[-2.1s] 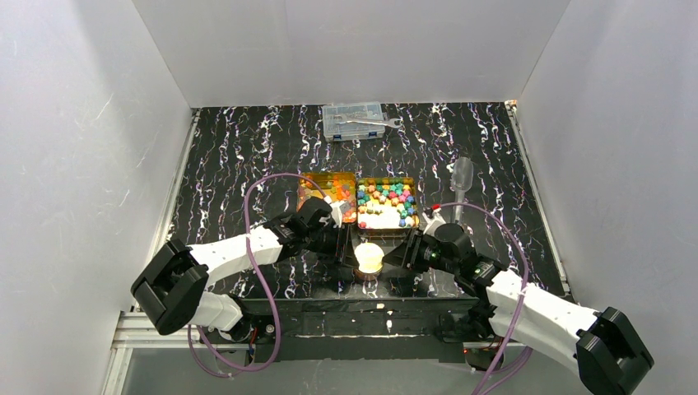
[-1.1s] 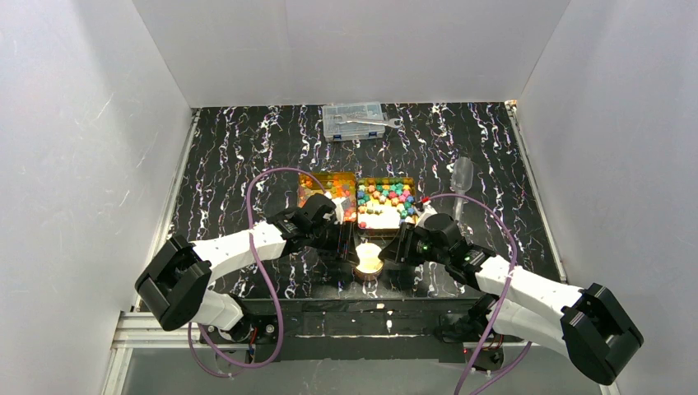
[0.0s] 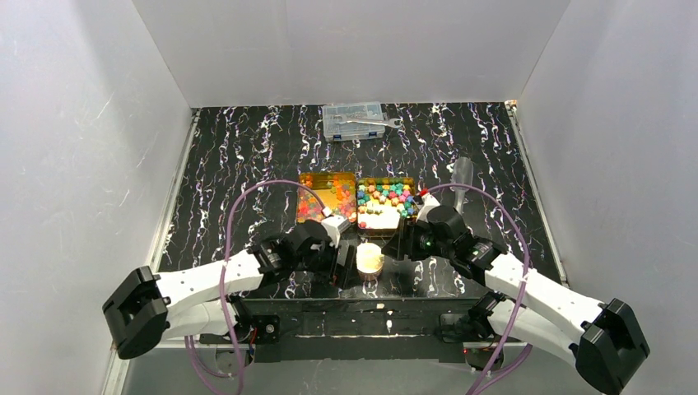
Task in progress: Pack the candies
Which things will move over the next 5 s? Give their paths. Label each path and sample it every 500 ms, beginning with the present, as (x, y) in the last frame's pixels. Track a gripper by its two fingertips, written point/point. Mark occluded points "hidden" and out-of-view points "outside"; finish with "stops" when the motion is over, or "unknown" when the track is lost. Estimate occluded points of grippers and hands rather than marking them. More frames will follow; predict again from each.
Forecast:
robot's left gripper: (341, 268)/(362, 282) (344, 277)/(364, 302) (349, 268)/(368, 294) (351, 258)/(372, 282) (360, 255)/(380, 279) (370, 254)/(385, 275) (373, 256)/(387, 277) stops

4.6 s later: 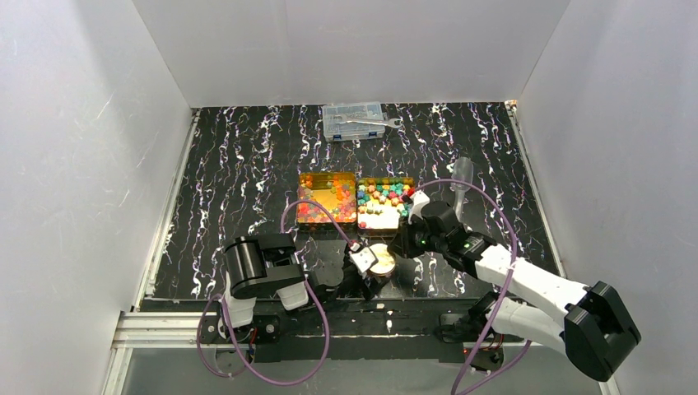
robot's left gripper: (375, 256)/(389, 278) (375, 257)/(389, 278) (368, 252)/(384, 272) (365, 254)/(381, 274) (366, 256)/(381, 276) (367, 257)/(381, 278) (367, 257)/(381, 279) (368, 257)/(382, 278) (370, 256)/(385, 277) (368, 256)/(384, 276) (360, 254)/(377, 272)
robot's right gripper: (388, 247)/(391, 246) (391, 254)/(394, 253) (385, 286)/(387, 285) (384, 268)/(391, 266) (382, 242)/(390, 240) (374, 238)/(381, 235) (373, 243)/(379, 241) (376, 245)/(379, 244) (385, 250)/(388, 249) (385, 258)/(389, 258) (378, 286)/(380, 286)

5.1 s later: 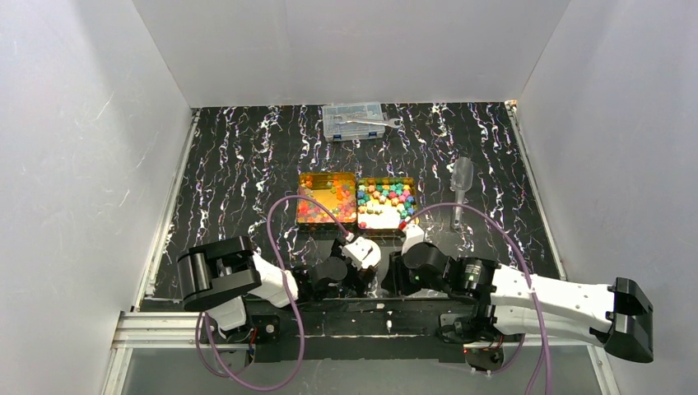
robot's left gripper: (358, 253)/(375, 272) (356, 257)/(371, 277) (359, 259)/(373, 280) (362, 260)/(376, 282) (363, 261)/(376, 283) (365, 261)/(378, 283) (358, 255)/(373, 274) (354, 255)/(370, 274) (349, 261)/(366, 287) (338, 263)/(356, 289) (323, 241)/(347, 265)
robot's right gripper: (381, 284)/(390, 281) (377, 250)/(388, 246) (366, 246)/(374, 243) (366, 247)/(372, 244) (371, 250)/(374, 248) (379, 255)/(381, 254) (381, 283)/(384, 281) (387, 278)/(397, 275) (385, 274)/(398, 269) (377, 260)/(401, 251) (372, 229)/(402, 217)

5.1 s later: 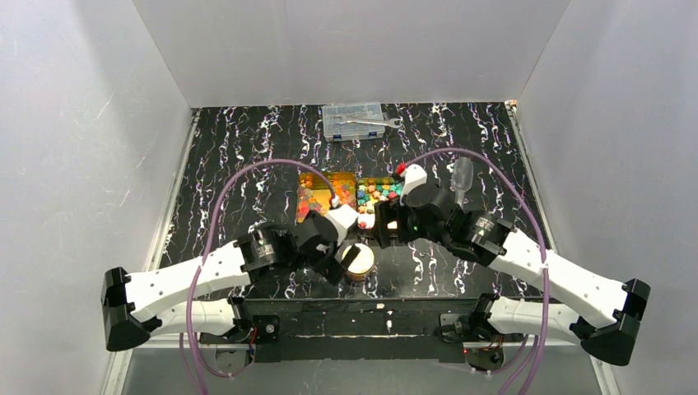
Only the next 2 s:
robot's left gripper: (323, 242)/(347, 266) (292, 196)/(323, 209) (261, 198)/(295, 202) (248, 215)/(282, 220) (248, 216)/(281, 222)
robot's right gripper: (372, 230)/(402, 218) (400, 177)/(432, 173) (437, 182)/(466, 188) (441, 191)/(471, 192) (440, 195)/(469, 192)

